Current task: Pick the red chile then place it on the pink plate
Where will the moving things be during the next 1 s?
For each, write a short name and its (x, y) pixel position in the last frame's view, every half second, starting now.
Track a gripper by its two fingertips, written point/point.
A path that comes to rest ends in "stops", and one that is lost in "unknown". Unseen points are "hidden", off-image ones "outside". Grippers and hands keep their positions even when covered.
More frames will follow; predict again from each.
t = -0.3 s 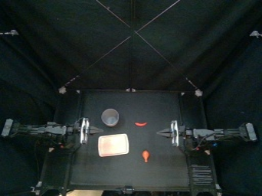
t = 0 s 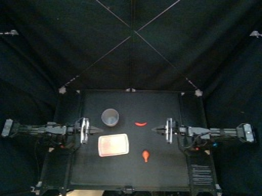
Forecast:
right gripper: (152, 129)/(152, 131) (143, 119)/(142, 128) (136, 120)/(136, 128)

